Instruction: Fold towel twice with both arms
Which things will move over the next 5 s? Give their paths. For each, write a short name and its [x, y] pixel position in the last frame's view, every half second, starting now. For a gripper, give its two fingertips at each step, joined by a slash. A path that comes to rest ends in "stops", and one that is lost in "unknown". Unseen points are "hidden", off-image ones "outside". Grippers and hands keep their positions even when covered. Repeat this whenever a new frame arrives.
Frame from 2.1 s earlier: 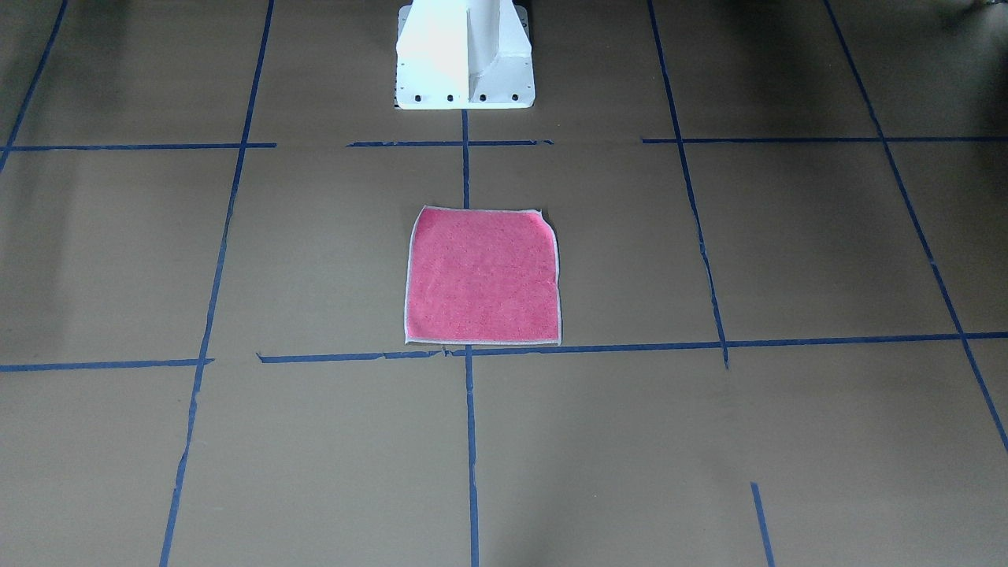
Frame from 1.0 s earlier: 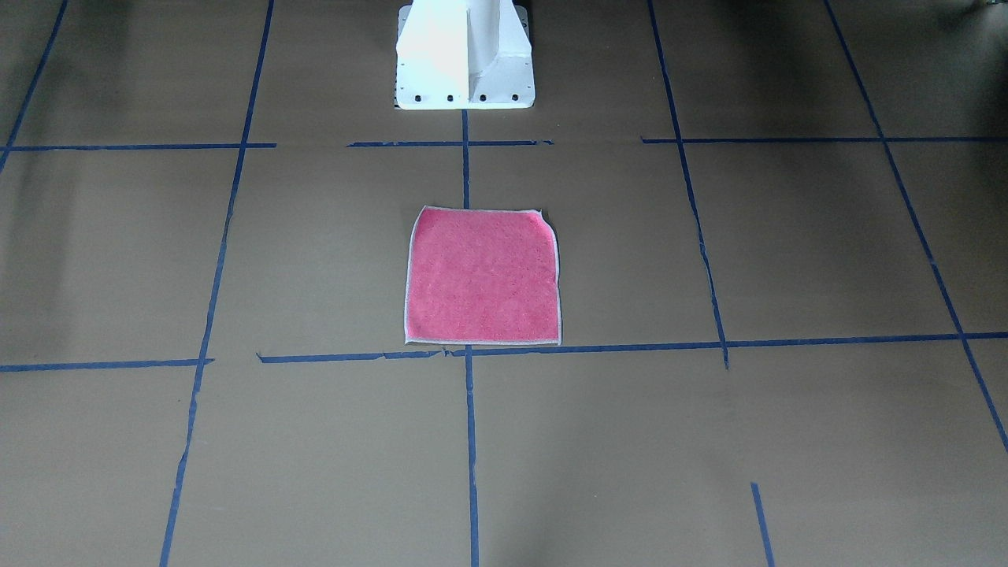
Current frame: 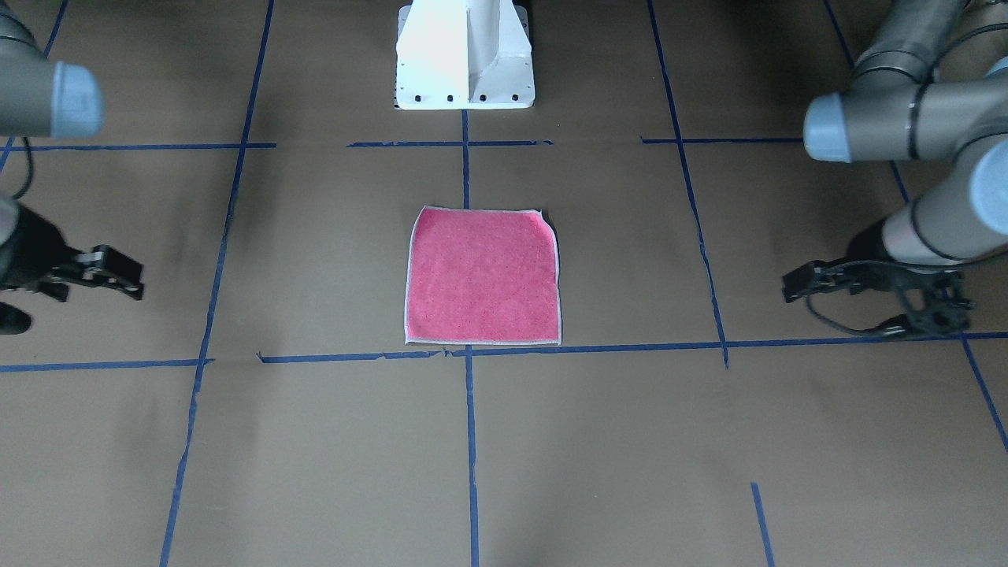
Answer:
robot's left gripper: [850, 290]/[790, 297] [699, 258]/[645, 273] [616, 217]/[568, 241] [570, 188]/[530, 218] [567, 183]/[530, 215] [567, 189]/[531, 221] [569, 197]/[532, 228] [566, 203]/[529, 233] [567, 206]/[531, 233] [559, 207]/[530, 228] [547, 216]/[539, 222]
robot's right gripper: [138, 291]/[68, 293] [284, 250]/[223, 242] [371, 220]/[317, 204] [415, 216]/[366, 194] [432, 234]/[386, 209] [436, 222]/[391, 197] stops

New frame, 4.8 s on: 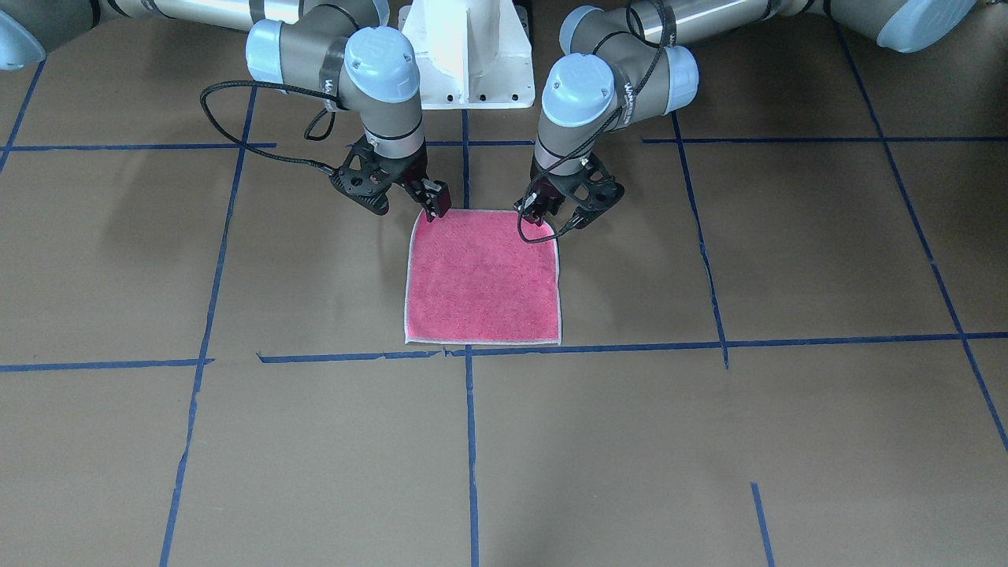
pink and gray towel: [484, 276] [484, 276] [484, 276] [484, 276] [484, 276] [484, 276] [484, 276] [484, 274] [484, 271] [484, 268] [485, 255]
robot's left gripper: [551, 213]/[536, 224] [545, 218]/[541, 220] [544, 219]/[543, 219] [543, 220]/[542, 220] [542, 220]/[541, 220] [541, 219]/[541, 220] [541, 219]/[540, 219] [541, 218]/[540, 219] [540, 216]/[539, 217] [534, 202]/[534, 202] [536, 184]/[535, 185]
robot's right gripper: [431, 218]/[389, 192] [431, 218]/[389, 192] [436, 225]/[395, 200] [447, 228]/[407, 203] [440, 222]/[399, 197] [436, 220]/[406, 202] [426, 215]/[419, 210] [423, 211]/[423, 210] [424, 210]/[424, 210] [425, 203]/[425, 203] [419, 189]/[418, 189]

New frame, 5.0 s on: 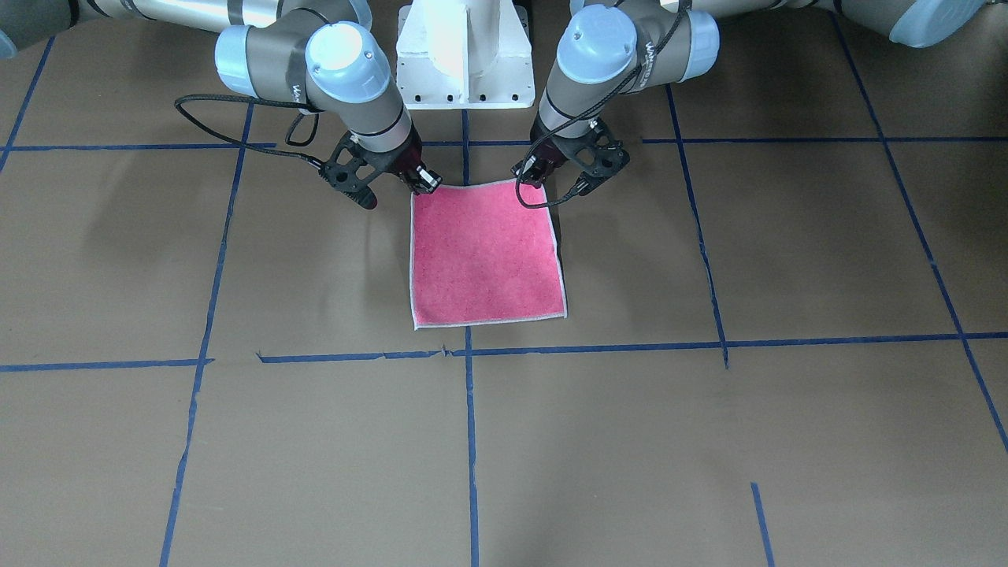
pink and gray towel: [485, 255] [482, 245] [479, 235] [480, 240] [481, 251] [482, 261] [483, 267] stops
robot's left gripper: [535, 185]/[535, 186] [539, 174]/[538, 175] [537, 173]/[536, 173] [541, 182]/[540, 182] [548, 200]/[547, 200] [542, 220]/[541, 221] [546, 234]/[546, 235] [549, 254]/[549, 254] [550, 263]/[550, 263] [549, 264]/[548, 264] [552, 267]/[542, 279]
robot's right gripper: [420, 190]/[419, 190] [410, 174]/[410, 174] [412, 170]/[412, 170] [410, 185]/[409, 185] [412, 204]/[412, 204] [421, 220]/[421, 220] [421, 237]/[421, 237] [420, 250]/[420, 250] [414, 252]/[414, 252] stops

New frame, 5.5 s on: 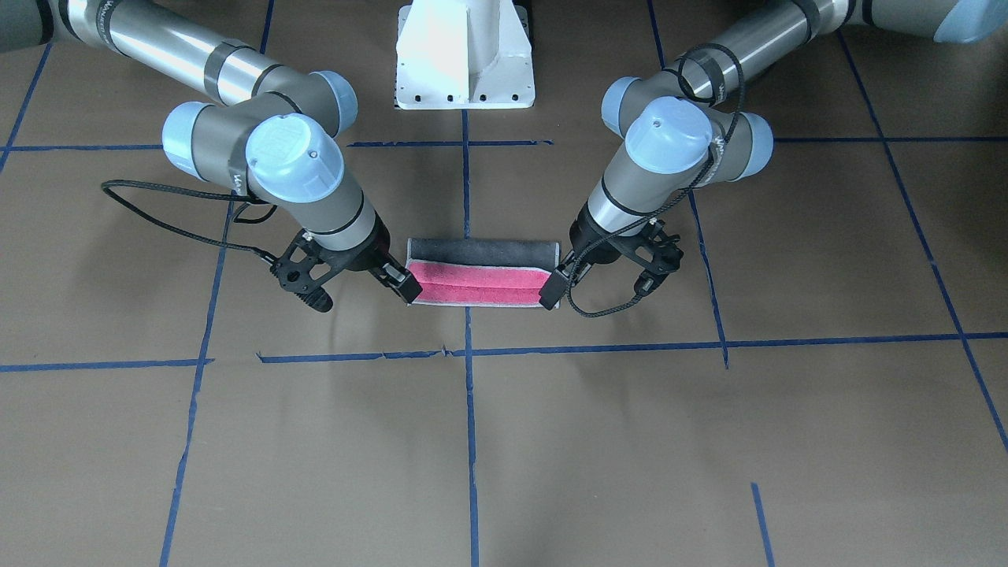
robot's left gripper: [577, 274]/[545, 306] [600, 276]/[558, 296] [617, 261]/[567, 263] [605, 250]/[555, 244] [596, 255]/[548, 251] [586, 254]/[540, 254] [573, 257]/[539, 257] [565, 257]/[540, 257] [554, 257]/[547, 257] [544, 253]/[544, 253] [511, 249]/[510, 249]
robot's right gripper: [409, 295]/[374, 268] [372, 295]/[327, 268] [299, 281]/[245, 267] [191, 279]/[127, 281] [49, 299]/outside [2, 306]/outside stops

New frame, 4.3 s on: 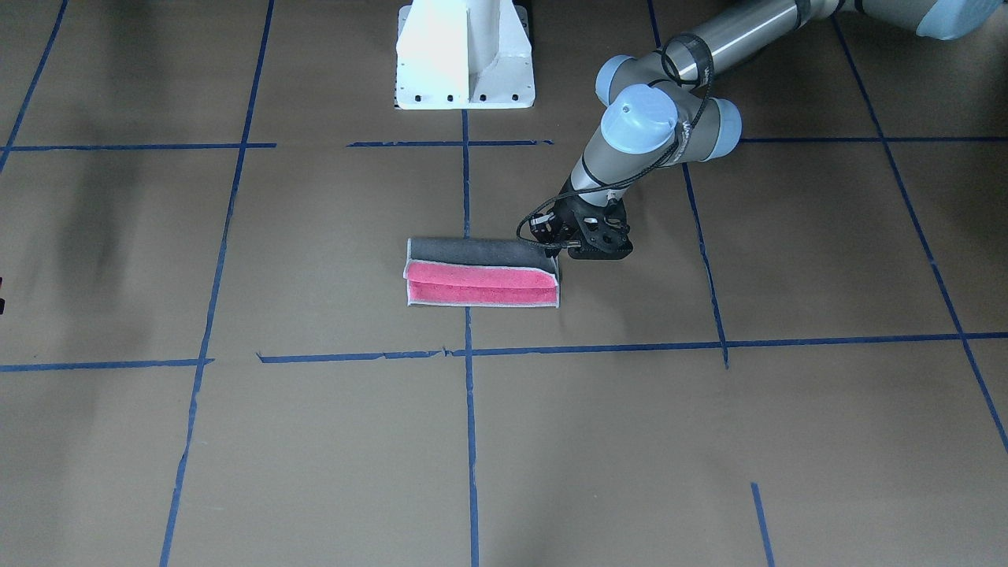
pink and gray towel: [484, 273] [474, 275] [465, 277] [456, 278] [447, 274] stops
robot's left gripper: [549, 255]/[548, 255] [528, 248]/[527, 248] [490, 253]/[489, 253] [441, 268]/[440, 268] [412, 256]/[412, 256] [406, 247]/[404, 247] [428, 255]/[389, 239] [498, 264]/[442, 241] [608, 273]/[545, 253] [844, 276]/[775, 262] outside/[999, 259]
robot's right gripper: outside [0, 308]/outside [0, 306]/outside outside outside outside outside outside outside outside outside

